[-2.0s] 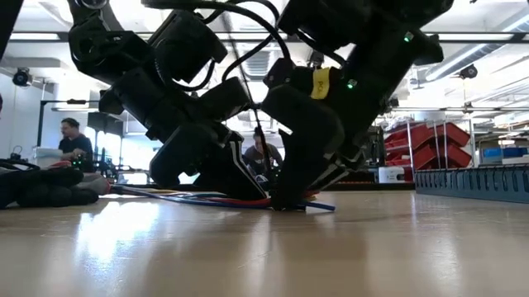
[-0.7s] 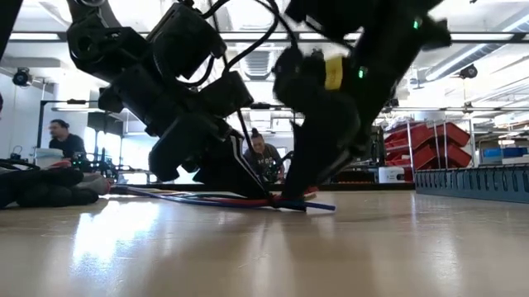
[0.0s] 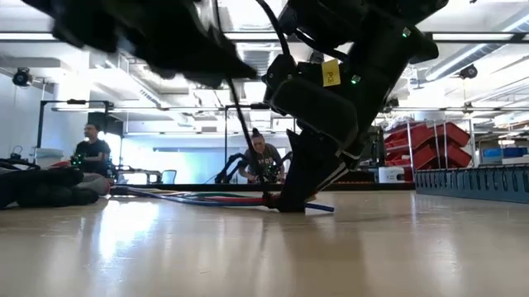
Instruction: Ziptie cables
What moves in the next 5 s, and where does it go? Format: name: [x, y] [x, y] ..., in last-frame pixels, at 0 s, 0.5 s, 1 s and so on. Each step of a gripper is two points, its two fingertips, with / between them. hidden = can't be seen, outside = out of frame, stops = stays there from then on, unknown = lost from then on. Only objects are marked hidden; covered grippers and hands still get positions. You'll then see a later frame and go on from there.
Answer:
multicolored cable bundle: [222, 200] [231, 175] [312, 171] [376, 168] [408, 169] [424, 173] [410, 167] [377, 142] [393, 133] [398, 134] [397, 137]
black zip tie: [238, 110] [296, 70] [350, 72] [388, 82] [398, 90] [387, 96] [349, 84] [343, 39] [370, 26] [377, 24] [376, 24]
slotted cable duct: [475, 183] [475, 183] [475, 183] [475, 183] [475, 183] [473, 183] [463, 185] stops
left gripper: [257, 75]/[218, 87] [197, 17]/[180, 68] stops
right gripper: [281, 212]/[293, 205] [327, 152]/[332, 146] [393, 130]/[399, 125] [442, 121]/[448, 116] [458, 120]/[465, 115] [462, 123]/[469, 118] [431, 123]/[441, 118] [405, 81]/[414, 77] [429, 60]/[437, 56] [430, 59]/[438, 55] [422, 61]/[430, 57]

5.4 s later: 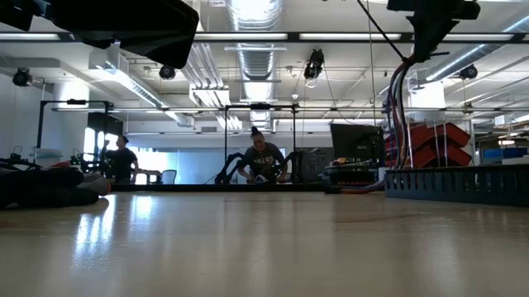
multicolored cable bundle: [396, 139] [383, 137] [382, 141] [385, 147] [388, 152] [391, 153] [400, 154] [422, 172] [410, 181] [329, 181] [256, 179]
black zip tie: [376, 24] [377, 29] [374, 44] [370, 63] [366, 81] [396, 75] [423, 77] [467, 103] hidden [370, 97] [430, 195]
slotted cable duct: [461, 185] [461, 185] [461, 185] [461, 185] [461, 185] [461, 185] [461, 185] [459, 185] [455, 186] [409, 185] [376, 175]
left gripper: [198, 15]/[182, 68] [198, 15]/[182, 68] [197, 17]/[181, 70] [197, 21]/[179, 73] [196, 24]/[178, 75] [196, 24]/[178, 75] [196, 24]/[178, 75] [203, 21]/[183, 74] [235, 16]/[205, 69] [234, 43]/[206, 65] [220, 96]/[201, 54]
right gripper: [416, 63]/[424, 59] [418, 67]/[426, 63] [411, 72]/[419, 69] [401, 78]/[409, 75] [392, 83]/[399, 81] [398, 75]/[405, 73] [421, 81]/[427, 80] [463, 103]/[471, 101] outside [384, 154]/[395, 154] [319, 133]/[331, 131]

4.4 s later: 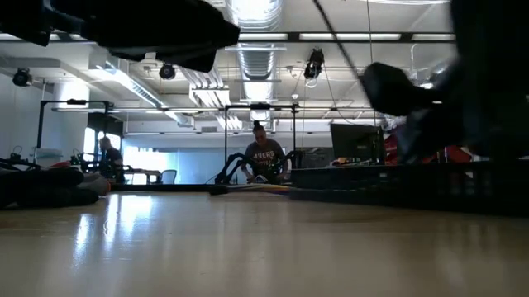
multicolored cable bundle: [347, 181] [256, 179] [254, 179] [252, 180] [250, 175] [245, 171] [244, 174] [244, 177] [246, 170] [265, 170] [297, 165]
black zip tie: [355, 73] [430, 196] [430, 189] [424, 193] [408, 207] [392, 205] [392, 205] [402, 191] [390, 125] [436, 105] [493, 127]
slotted cable duct: [417, 187] [376, 176] [376, 172] [375, 175] [370, 180] [363, 177] [361, 179] [360, 181] [351, 184] [340, 186] [338, 183]
left gripper: [240, 31]/[209, 71] [213, 89]/[193, 41] [245, 125]/[233, 104] [271, 164]/[264, 161] [264, 174]/[255, 171] [248, 170]/[240, 167] [237, 176]/[231, 171] [227, 182]/[223, 176] [198, 186]/[202, 178] [171, 187]/[179, 178] [170, 177]/[176, 169]
right gripper: [401, 158]/[411, 159] [318, 134]/[330, 132] [323, 128]/[335, 127] [327, 122]/[339, 123] [328, 108]/[339, 110] [329, 99]/[340, 101] [328, 100]/[338, 102] [327, 99]/[338, 102] [335, 83]/[346, 86] [367, 76]/[378, 80] [428, 87]/[439, 93]

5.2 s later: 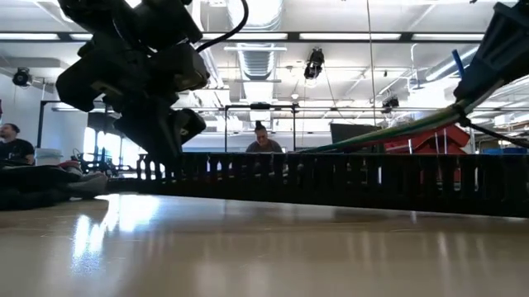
multicolored cable bundle: [310, 160] [331, 175] [335, 191] [339, 191] [339, 191] [339, 191] [341, 191] [351, 191] [351, 189] [349, 181] [343, 169]
black zip tie: [508, 139] [514, 148] [500, 155] [508, 158] [508, 158] [508, 158] [506, 158] [508, 149] [509, 141] [507, 120] [504, 75]
slotted cable duct: [341, 181] [342, 181] [344, 189] [345, 189] [345, 189] [345, 189] [345, 189] [350, 189] [349, 189] [351, 189] [356, 190]
left gripper: [175, 171]/[181, 164] [179, 171]/[184, 164] [186, 174]/[193, 168] [174, 150]/[179, 146] [126, 170]/[135, 169] [96, 205]/[110, 202] [111, 206]/[126, 205] [120, 203]/[134, 202] [120, 194]/[135, 192] [135, 206]/[149, 202] [156, 200]/[166, 195]
right gripper: [455, 96]/[467, 101] [497, 127]/[508, 133] [477, 78]/[485, 73] [517, 66]/[523, 67] [522, 28]/[527, 30] [484, 130]/[494, 130] [457, 148]/[514, 127] [451, 143]/[470, 140] [447, 137]/[463, 135] [439, 115]/[454, 115] [433, 74]/[448, 77]

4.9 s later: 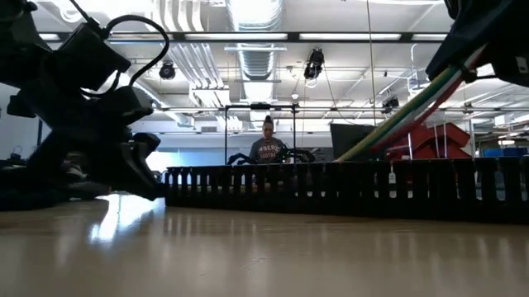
multicolored cable bundle: [339, 168] [360, 170] [373, 183] [375, 190] [371, 190] [368, 191] [363, 193] [351, 196] [347, 197] [342, 199] [340, 201]
black zip tie: [500, 77] [518, 69] [525, 78] hidden hidden hidden hidden hidden hidden hidden hidden
slotted cable duct: [355, 190] [360, 190] [360, 189] [353, 188] [349, 189] [347, 190] [347, 189] [344, 187] [340, 188] [336, 188] [334, 189]
left gripper: [153, 200]/[163, 195] [168, 200]/[177, 196] [166, 195]/[177, 192] [180, 162]/[188, 158] [214, 121]/[213, 118] [250, 121]/[245, 118] [273, 164]/[271, 159] [270, 178]/[275, 170] [266, 179]/[271, 171] [261, 179]/[266, 172] [258, 181]/[263, 174]
right gripper: [427, 75]/[442, 78] [456, 69]/[471, 73] [476, 83]/[490, 84] [479, 83]/[493, 86] [479, 83]/[492, 84] [483, 81]/[495, 83] [495, 90]/[507, 92] [512, 117]/[524, 119] [514, 95]/[525, 97] [515, 72]/[525, 76] outside

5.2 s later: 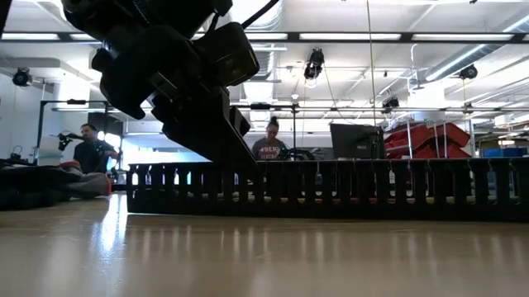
multicolored cable bundle: [339, 201] [339, 201] [326, 198] [314, 195] [302, 191] [304, 200] [304, 200] [304, 200] [304, 200] [306, 200] [309, 201]
slotted cable duct: [333, 190] [333, 190] [325, 186] [316, 183] [308, 180] [308, 189] [308, 189] [308, 189] [308, 189] [308, 187] [312, 189]
left gripper: [257, 181]/[262, 175] [256, 181]/[261, 175] [241, 176]/[246, 169] [225, 170]/[231, 163] [210, 164]/[217, 157] [211, 133]/[223, 125] [120, 106]/[149, 82] [106, 150]/[119, 120] [113, 172]/[122, 162] [124, 177]/[132, 166] [93, 177]/[116, 167]
right gripper: outside outside outside outside [522, 70]/[527, 73] [494, 56]/[507, 46] [417, 100]/[446, 46] [347, 138]/[373, 86] [337, 195]/[347, 171] [337, 194]/[345, 175] [328, 182]/[338, 167]

